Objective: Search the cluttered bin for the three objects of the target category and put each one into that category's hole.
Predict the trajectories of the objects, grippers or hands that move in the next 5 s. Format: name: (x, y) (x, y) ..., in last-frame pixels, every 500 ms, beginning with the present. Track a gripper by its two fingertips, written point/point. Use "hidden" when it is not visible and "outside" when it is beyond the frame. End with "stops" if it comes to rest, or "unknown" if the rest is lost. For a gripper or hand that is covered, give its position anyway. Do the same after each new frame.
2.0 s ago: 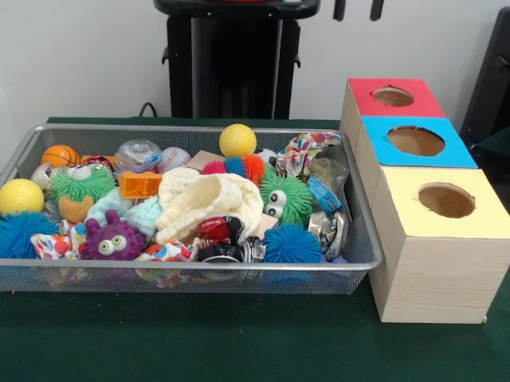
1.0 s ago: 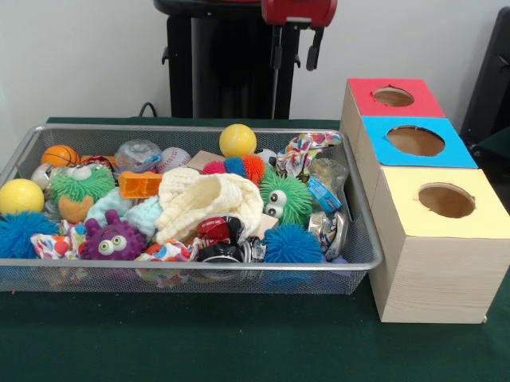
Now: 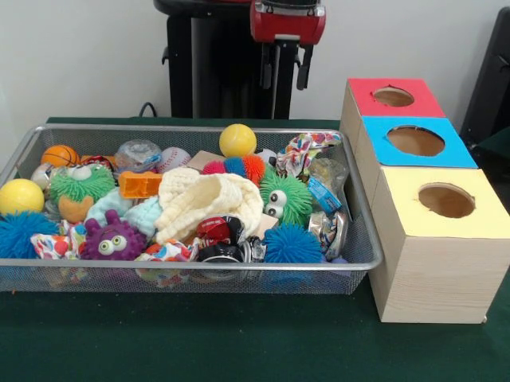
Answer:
gripper: (293, 88)/(266, 87) (297, 108)/(270, 107) (311, 108)/(286, 110) (319, 105)/(296, 108) (324, 109)/(302, 113) (325, 113)/(302, 116) (328, 112)/(305, 116) (331, 116)/(308, 120) (327, 116)/(305, 120) (318, 121)/(296, 124) (308, 133)/(285, 136)

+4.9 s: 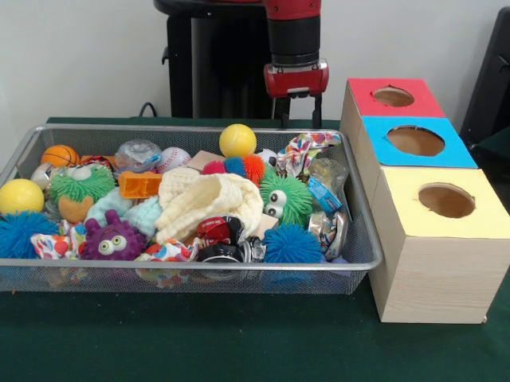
crumpled polka-dot paper: (304, 152) (304, 152) (304, 152) (304, 152) (304, 152) (304, 152) (304, 157) (305, 163) (307, 169) (308, 172) (306, 161)
gripper: (309, 132)/(286, 134) (306, 142)/(283, 144) (309, 141)/(286, 143) (306, 111)/(283, 112) (305, 103)/(281, 104) (305, 122)/(280, 123) (303, 136)/(279, 137) (304, 154)/(280, 156) (308, 166)/(283, 167) (300, 169)/(300, 169) (303, 152)/(303, 152)

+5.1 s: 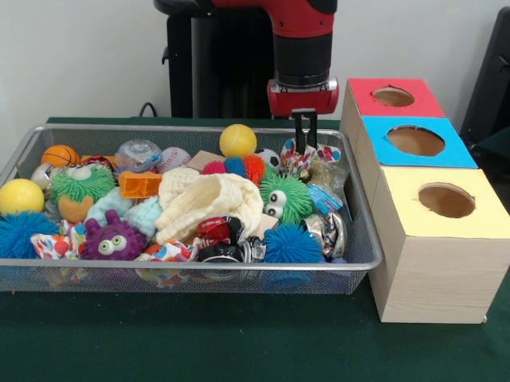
crumpled polka-dot paper: (306, 158) (304, 132) (309, 132) (341, 139) (403, 148) (429, 157) (438, 166) (436, 177) (443, 182) (453, 182) (457, 183)
gripper: (303, 151)/(303, 151) (303, 127)/(303, 127) (308, 124)/(308, 124) (340, 131)/(340, 131) (403, 138)/(403, 138) (437, 147)/(437, 147) (439, 156)/(439, 156) (438, 169)/(438, 169) (444, 173)/(444, 173) (455, 172)/(455, 172) (483, 171)/(445, 172)

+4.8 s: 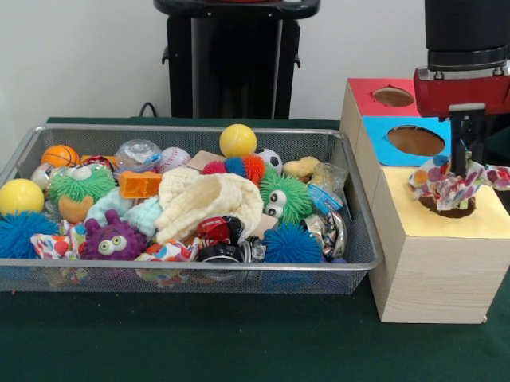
crumpled polka-dot paper: (457, 182) (457, 183) (446, 178) (436, 172) stops
gripper: (459, 172)/(459, 172) (483, 171)/(445, 172) (475, 169)/(438, 170) (452, 132)/(416, 133) (454, 89)/(416, 92) (454, 74)/(414, 77) (384, 80)/(345, 80) (266, 90)/(230, 87) (202, 99)/(168, 95) (186, 116)/(152, 112) (173, 150)/(137, 145)

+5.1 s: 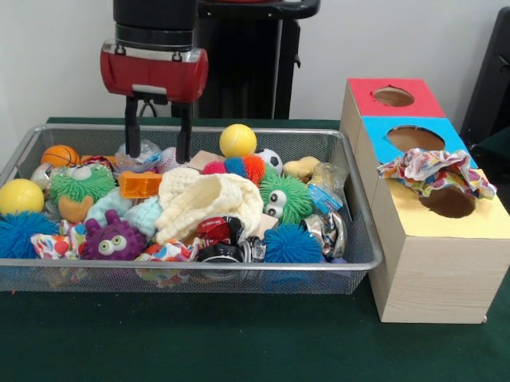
gripper: (170, 160)/(133, 156) (162, 176)/(125, 172) (167, 195)/(131, 192) (174, 212)/(138, 210) (186, 235)/(150, 233) (198, 245)/(164, 244) (202, 246)/(168, 247) (205, 248)/(171, 249) (201, 252)/(167, 253) (188, 256)/(155, 257) (145, 259)/(111, 259)

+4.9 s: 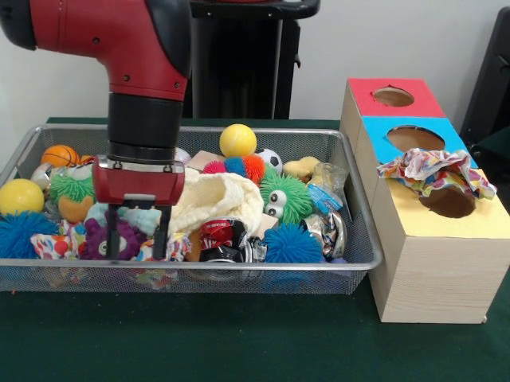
crumpled polka-dot paper: (161, 260) (159, 260) (158, 259) (160, 259) (167, 258) (173, 257) (175, 253) (176, 250) (178, 252) (173, 253) (167, 253)
crushed red and black can: (222, 245) (222, 245) (222, 245) (222, 245) (223, 245) (223, 245) (224, 242) (228, 236) (235, 233) (231, 233) (223, 236)
cream knitted cloth: (207, 204) (207, 204) (207, 203) (209, 200) (210, 199) (211, 198) (216, 196) (222, 194) (223, 196) (221, 197) (219, 197)
gripper: (151, 258)/(117, 259) (138, 262)/(103, 262) (137, 261)/(103, 260) (138, 263)/(108, 261) (147, 266)/(118, 265) (160, 255)/(131, 255) (184, 242)/(157, 243) (206, 236)/(179, 238) (221, 246)/(192, 248) (213, 248)/(190, 250) (181, 246)/(181, 246)

